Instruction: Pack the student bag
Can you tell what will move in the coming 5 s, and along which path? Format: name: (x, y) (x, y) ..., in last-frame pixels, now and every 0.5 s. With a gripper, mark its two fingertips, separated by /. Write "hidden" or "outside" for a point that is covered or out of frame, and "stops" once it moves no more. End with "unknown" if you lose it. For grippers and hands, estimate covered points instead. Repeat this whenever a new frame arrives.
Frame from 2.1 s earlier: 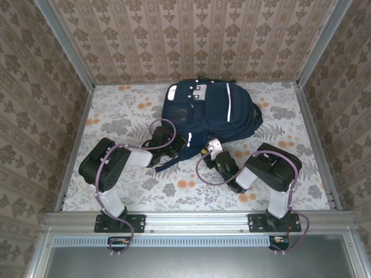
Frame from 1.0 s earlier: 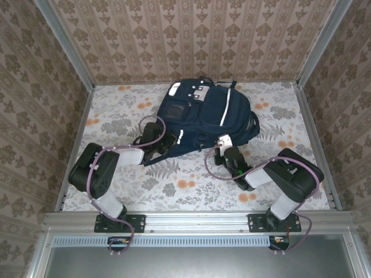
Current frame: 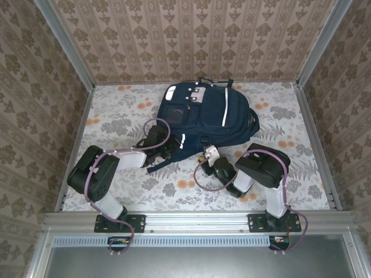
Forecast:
navy blue backpack: (205, 118) (205, 118) (205, 118) (204, 119) (202, 120) (198, 121) (197, 121) (195, 121) (193, 122) (192, 124) (192, 127)
robot's left gripper: (178, 144)/(178, 144) (178, 144)/(178, 144) (178, 144)/(178, 144) (175, 144)/(175, 144) (170, 143)/(170, 143) (158, 149)/(166, 140) (168, 157)/(175, 147) (173, 152)/(177, 146) (172, 146)/(172, 146) (170, 149)/(170, 149) (170, 152)/(170, 152)
robot's right gripper: (201, 156)/(209, 152) (201, 150)/(208, 147) (205, 148)/(206, 148) (209, 151)/(210, 150) (215, 149)/(216, 149) (208, 154)/(208, 154) (194, 161)/(194, 160) (187, 162)/(187, 162) (187, 160)/(187, 160) (196, 158)/(196, 158) (202, 159)/(203, 159)

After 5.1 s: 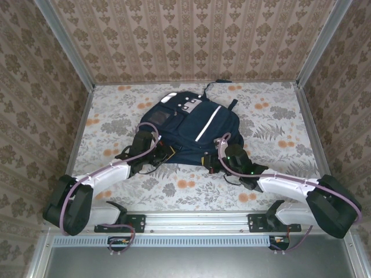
navy blue backpack: (192, 128) (191, 128) (191, 129) (192, 129) (190, 129) (190, 128) (196, 123) (204, 117) stops
robot's left gripper: (171, 151)/(171, 151) (170, 151)/(170, 151) (172, 151)/(172, 151) (173, 150)/(173, 150) (169, 150)/(169, 150) (157, 147)/(157, 147) (157, 130)/(164, 124) (161, 148)/(169, 140) (173, 144)/(180, 137) (176, 142)/(176, 142) (171, 140)/(171, 140)
robot's right gripper: (204, 159)/(204, 158) (203, 163)/(204, 163) (206, 162)/(206, 162) (213, 161)/(214, 161) (217, 160)/(217, 161) (220, 162)/(221, 163) (205, 165)/(205, 165) (191, 158)/(191, 158) (188, 158)/(188, 158) (191, 157)/(191, 157) (201, 156)/(201, 156)

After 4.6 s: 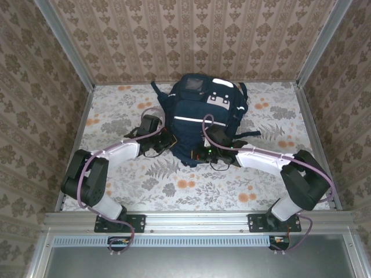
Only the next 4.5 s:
navy blue backpack: (202, 116) (202, 117) (201, 117) (200, 117) (201, 119) (202, 125) (202, 130) stops
robot's left gripper: (174, 141)/(174, 141) (171, 139)/(171, 139) (167, 139)/(167, 139) (164, 139)/(164, 139) (162, 139)/(162, 139) (184, 157)/(184, 157) (161, 140)/(181, 143) (108, 144)/(129, 141) (112, 137)/(132, 136) (112, 132)/(131, 131)
robot's right gripper: (193, 156)/(194, 156) (203, 155)/(204, 155) (211, 153)/(211, 153) (224, 151)/(225, 151) (236, 142)/(248, 148) (247, 131)/(267, 138) (246, 132)/(268, 130) (260, 135)/(281, 138) (250, 128)/(269, 129) (248, 127)/(268, 127)

